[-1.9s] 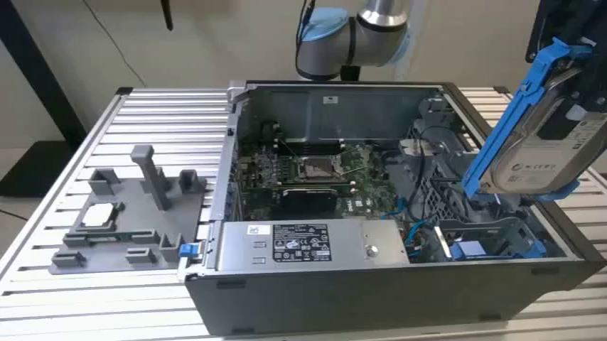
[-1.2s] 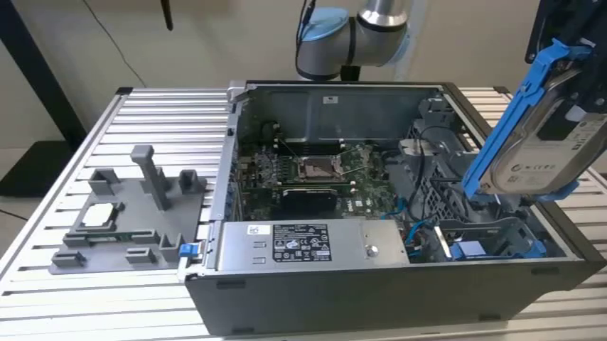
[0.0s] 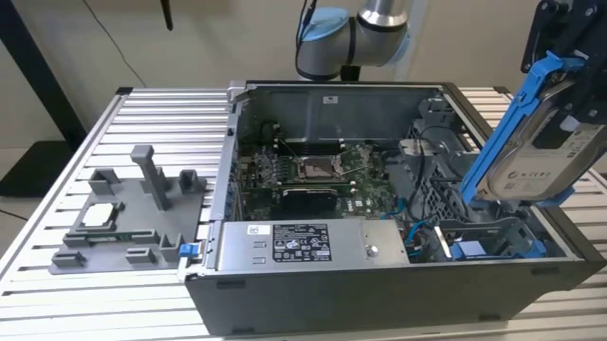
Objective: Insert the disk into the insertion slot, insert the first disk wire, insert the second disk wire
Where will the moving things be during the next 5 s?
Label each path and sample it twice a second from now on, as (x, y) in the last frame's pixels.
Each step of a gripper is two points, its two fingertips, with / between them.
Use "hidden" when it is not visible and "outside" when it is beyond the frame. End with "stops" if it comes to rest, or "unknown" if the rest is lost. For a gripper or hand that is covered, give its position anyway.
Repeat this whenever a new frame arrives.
hard disk in blue caddy: (553, 138) (550, 142) (548, 146) (545, 150) (544, 153) (542, 156) (541, 158) (539, 160) (538, 161) stops
gripper: (535, 136)/(535, 136) (532, 140)/(532, 140) (530, 144)/(530, 144) (528, 148)/(528, 148) (527, 151)/(527, 151) (525, 154)/(525, 154) (523, 156)/(523, 156) (523, 158)/(523, 158) (522, 158)/(522, 158) (521, 160)/(521, 160) (519, 163)/(519, 163)

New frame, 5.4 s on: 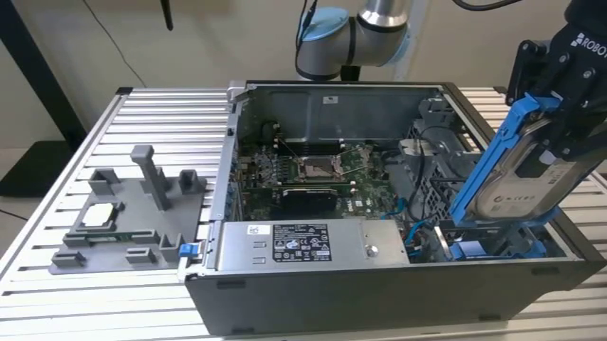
hard disk in blue caddy: (535, 167) (534, 168) (533, 168) (532, 170) (529, 173) (524, 178) (522, 179) (522, 181) stops
gripper: (519, 164)/(519, 164) (518, 165)/(518, 165) (518, 165)/(518, 165) (516, 167)/(516, 167) (512, 171)/(512, 171) (508, 174)/(508, 174) (506, 177)/(506, 177) stops

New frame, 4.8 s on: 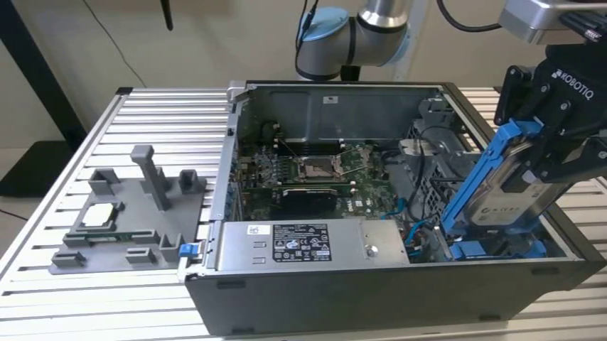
hard disk in blue caddy: (521, 183) (520, 185) (518, 188) (517, 191) (516, 194) (514, 198) (510, 203) (507, 207) (505, 210) (503, 213) (502, 216)
gripper: (505, 179)/(505, 179) (504, 181)/(504, 181) (503, 183)/(503, 183) (503, 185)/(503, 185) (503, 188)/(503, 188) (499, 193)/(499, 193) (495, 198)/(495, 198) (492, 204)/(492, 204) stops

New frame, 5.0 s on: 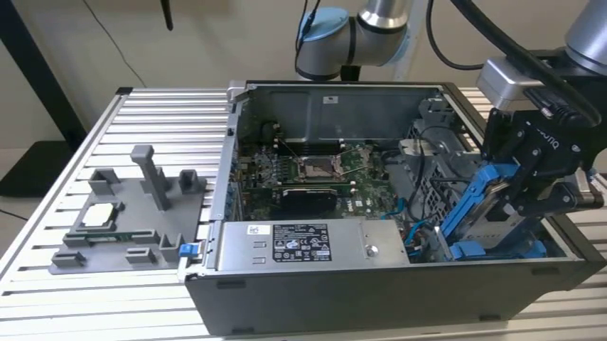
hard disk in blue caddy: (502, 216) (482, 242) (470, 258) stops
gripper: (489, 207)/(489, 207) (478, 172)/(517, 231) (482, 166)/(522, 225) (481, 163)/(521, 222) (481, 163)/(521, 221) (479, 160)/(518, 217) (480, 157)/(518, 214) (477, 153)/(514, 208) (477, 151)/(514, 206) (477, 150)/(514, 205) (471, 149)/(506, 202)

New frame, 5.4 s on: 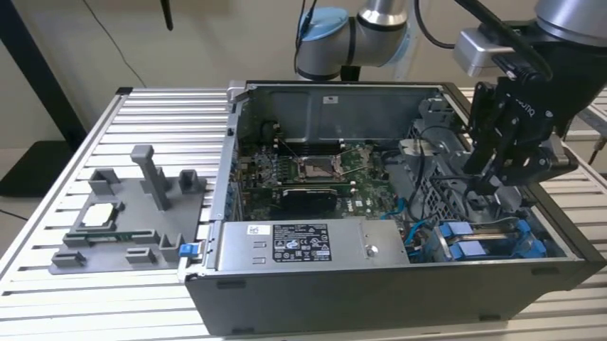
gripper: (467, 149)/(501, 202) (478, 181)/(478, 181) (474, 180)/(474, 180) (473, 179)/(473, 179) (472, 178)/(472, 178) (468, 167)/(479, 186) (461, 146)/(492, 200) (460, 147)/(490, 200) (470, 179)/(470, 179) stops

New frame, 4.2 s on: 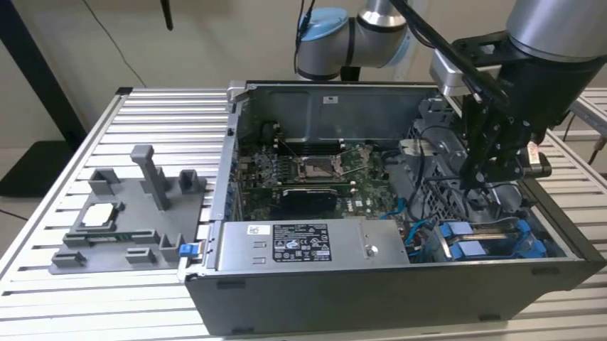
gripper: (470, 179)/(470, 179) (470, 180)/(470, 180) (470, 180)/(470, 180) (469, 181)/(469, 181) (470, 186)/(470, 186) (475, 192)/(475, 192) (482, 199)/(482, 199) (488, 206)/(488, 206) (491, 209)/(491, 209) stops

